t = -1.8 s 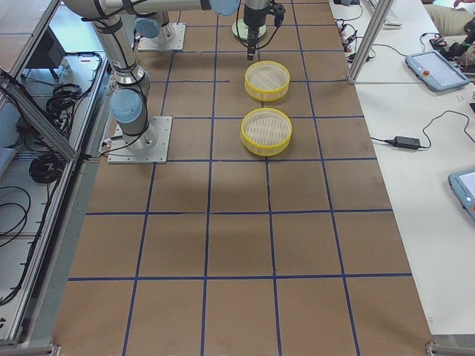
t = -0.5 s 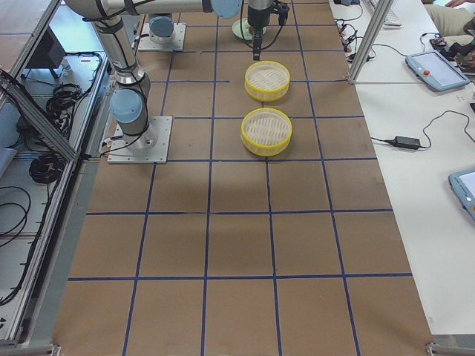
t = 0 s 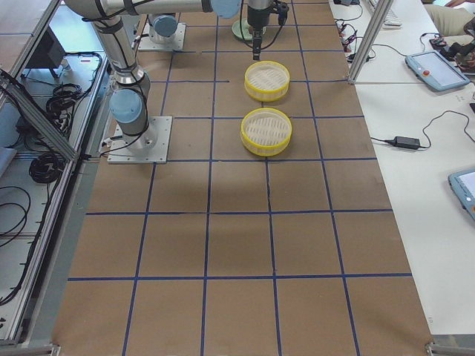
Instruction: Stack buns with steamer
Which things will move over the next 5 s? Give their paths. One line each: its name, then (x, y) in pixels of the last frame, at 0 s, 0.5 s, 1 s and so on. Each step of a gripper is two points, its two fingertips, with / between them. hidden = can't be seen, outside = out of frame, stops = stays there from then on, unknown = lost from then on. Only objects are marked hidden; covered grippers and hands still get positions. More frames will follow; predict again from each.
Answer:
robot's left gripper: (256, 12)/(255, 18) (252, 16)/(252, 22) (249, 18)/(249, 23) (249, 20)/(248, 25) (252, 16)/(252, 17) (261, 10)/(261, 11) (267, 41)/(267, 42) (265, 64)/(266, 64) (263, 66)/(266, 71) (263, 64)/(267, 71) (267, 45)/(270, 53)
robot's right gripper: (257, 45)/(256, 59) (257, 45)/(256, 59) (257, 45)/(256, 60) (257, 45)/(256, 60) (256, 45)/(255, 60) (255, 56)/(254, 70) (259, 95)/(258, 111) (269, 124)/(269, 141) (270, 129)/(271, 147) (271, 133)/(271, 150) (268, 138)/(269, 155)

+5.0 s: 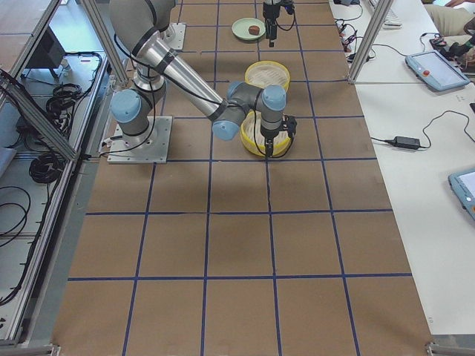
yellow steamer basket: (266, 131) (267, 130) (267, 128) (268, 119) (272, 92) (273, 72) (270, 68) stops
robot's left gripper: (267, 42)/(271, 50) (268, 14)/(270, 21) (263, 10)/(263, 17) (261, 13)/(262, 20) (256, 20)/(256, 27) (252, 26)/(252, 32) (253, 28)/(253, 29) (257, 15)/(257, 16) (261, 13)/(261, 14) stops
robot's right gripper: (268, 139)/(269, 155) (266, 143)/(266, 154) (267, 148)/(268, 149) (271, 141)/(272, 143) (274, 109)/(274, 111) (270, 86)/(270, 87) (266, 81)/(266, 82) stops

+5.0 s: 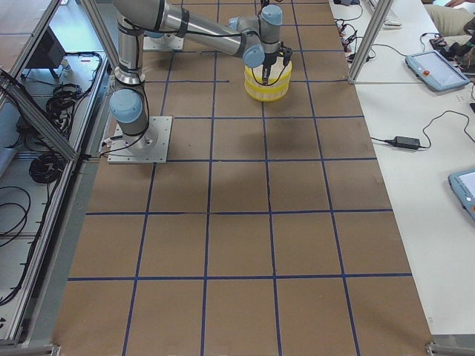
brown bun: hidden hidden hidden hidden hidden hidden (267, 51) (270, 53) (273, 55) (271, 61) (268, 67)
robot's left gripper: (262, 15)/(262, 15) (262, 15)/(262, 16) (262, 15)/(262, 16) (263, 15)/(263, 16) (265, 16)/(266, 17) (263, 38)/(263, 39) (265, 56)/(265, 57) (266, 54)/(270, 60) (267, 49)/(271, 56) (267, 47)/(271, 54) (268, 41)/(272, 48)
robot's right gripper: (265, 84)/(265, 85) (266, 83)/(265, 84) (265, 83)/(265, 85) (265, 82)/(265, 86) (264, 68)/(261, 81) (257, 51)/(254, 65) (255, 44)/(253, 59) stops

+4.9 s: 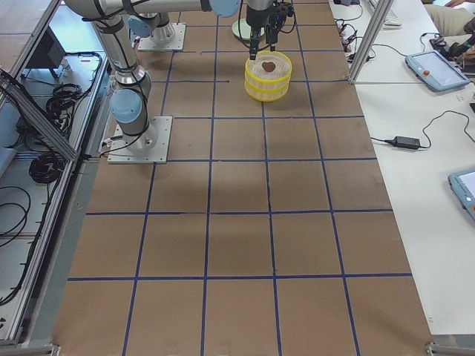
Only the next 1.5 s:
robot's left gripper: (268, 45)/(272, 52) (264, 9)/(268, 16) outside outside

